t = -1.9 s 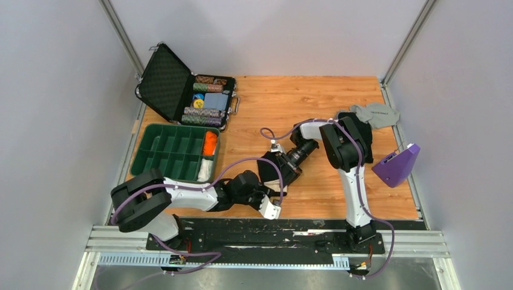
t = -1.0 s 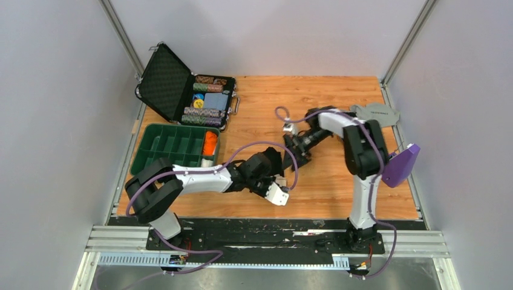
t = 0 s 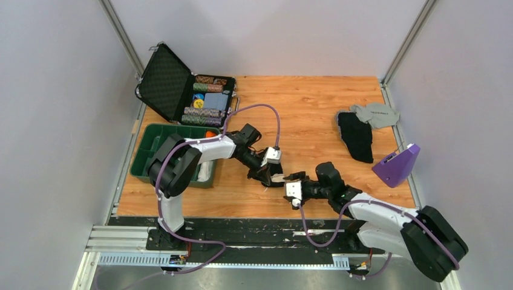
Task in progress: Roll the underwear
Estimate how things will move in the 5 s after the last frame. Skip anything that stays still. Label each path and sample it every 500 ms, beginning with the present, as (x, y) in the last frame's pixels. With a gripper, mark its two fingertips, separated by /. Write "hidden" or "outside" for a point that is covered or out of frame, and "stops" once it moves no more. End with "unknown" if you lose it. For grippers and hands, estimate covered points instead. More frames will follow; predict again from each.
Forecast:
robot's left gripper: (270, 184)/(270, 184) (270, 183)/(270, 183) (267, 181)/(267, 181) (267, 183)/(267, 183) (266, 182)/(266, 182) (262, 180)/(262, 180) (253, 166)/(255, 167) (260, 170)/(259, 179) (269, 179)/(265, 187) (269, 177)/(265, 185) (269, 174)/(265, 183)
robot's right gripper: (283, 196)/(282, 179) (277, 186)/(276, 176) (273, 180)/(272, 177) (276, 183)/(275, 180) (276, 184)/(275, 182) (274, 184)/(273, 183) (276, 178)/(276, 179) (279, 177)/(280, 178) stops

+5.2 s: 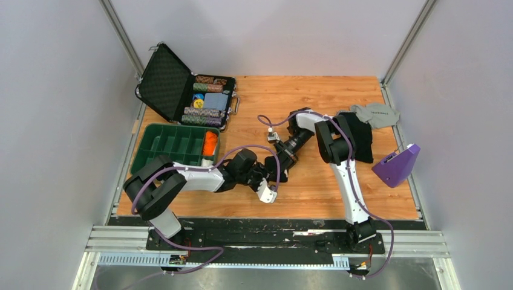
robot's left gripper: (271, 171)/(267, 181) (271, 172)/(271, 172) (274, 174)/(274, 174) (274, 178)/(274, 178) (273, 182)/(273, 182) (271, 180)/(271, 180) (267, 171)/(267, 171) (266, 169)/(266, 169) (259, 160)/(260, 160) (266, 168)/(266, 179) (275, 168)/(273, 179)
robot's right gripper: (280, 175)/(280, 175) (281, 171)/(283, 173) (318, 135)/(329, 127) (292, 192)/(292, 174) (286, 189)/(285, 172) (281, 182)/(280, 175) (280, 172)/(280, 169) (279, 172)/(279, 171) stops

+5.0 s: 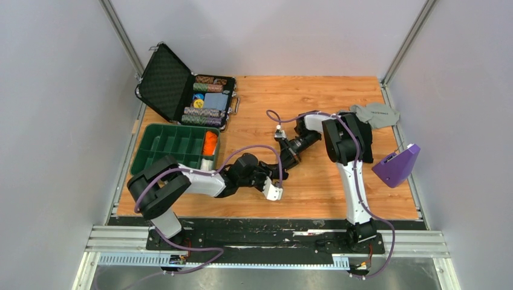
robot's left gripper: (275, 168)/(273, 179) (279, 163)/(276, 170) (280, 161)/(276, 167) (275, 161)/(272, 167) (271, 165)/(268, 171) stops
robot's right gripper: (280, 173)/(281, 174) (282, 169)/(283, 171) (296, 146)/(302, 155) (325, 123)/(334, 120) (327, 139)/(339, 129) (298, 201)/(300, 178) (282, 182)/(285, 160) (277, 174)/(277, 155) (275, 169)/(275, 163) stops

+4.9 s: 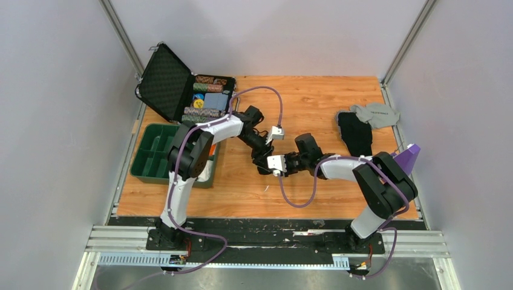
black underwear with beige waistband: (270, 167) (270, 167) (270, 166) (266, 165) (247, 153) (221, 145) (196, 137) (199, 136) (203, 139) (207, 143) (207, 143)
green divided tray: (176, 155) (176, 155) (176, 155) (176, 155) (176, 155) (176, 155) (176, 155) (177, 154) (182, 153) (188, 153) (188, 153)
robot's left gripper: (272, 163)/(271, 172) (272, 163)/(272, 172) (272, 167)/(272, 167) (269, 165)/(270, 166) (237, 132)/(238, 133) (188, 132)/(191, 133) (186, 134)/(189, 135) (191, 134)/(193, 135) (196, 135)/(198, 136) (203, 134)/(206, 136) (206, 134)/(208, 135)
robot's right gripper: (275, 169)/(275, 163) (275, 168)/(274, 163) (275, 168)/(274, 160) (295, 164)/(301, 138) (303, 178)/(315, 156) (304, 177)/(317, 157) stops

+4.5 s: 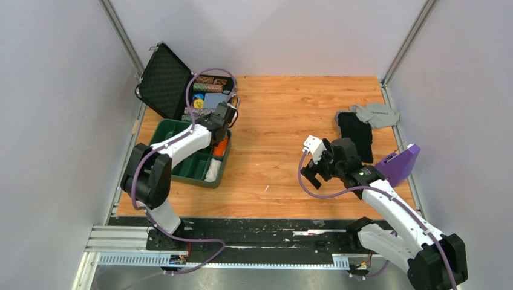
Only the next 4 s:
robot's left gripper: (203, 134)/(206, 135) (206, 134)/(208, 135) (200, 136)/(202, 137) (204, 137)/(207, 138) (208, 140)/(211, 141) (210, 146)/(212, 147) (206, 142)/(214, 145) (199, 123)/(212, 127) (200, 77)/(222, 87)
robot's right gripper: (306, 177)/(320, 158) (306, 177)/(320, 158) (307, 177)/(321, 158) (306, 177)/(320, 158) (307, 178)/(321, 159) (307, 181)/(321, 162) (306, 174)/(320, 155) (302, 146)/(319, 129) (325, 82)/(354, 79)

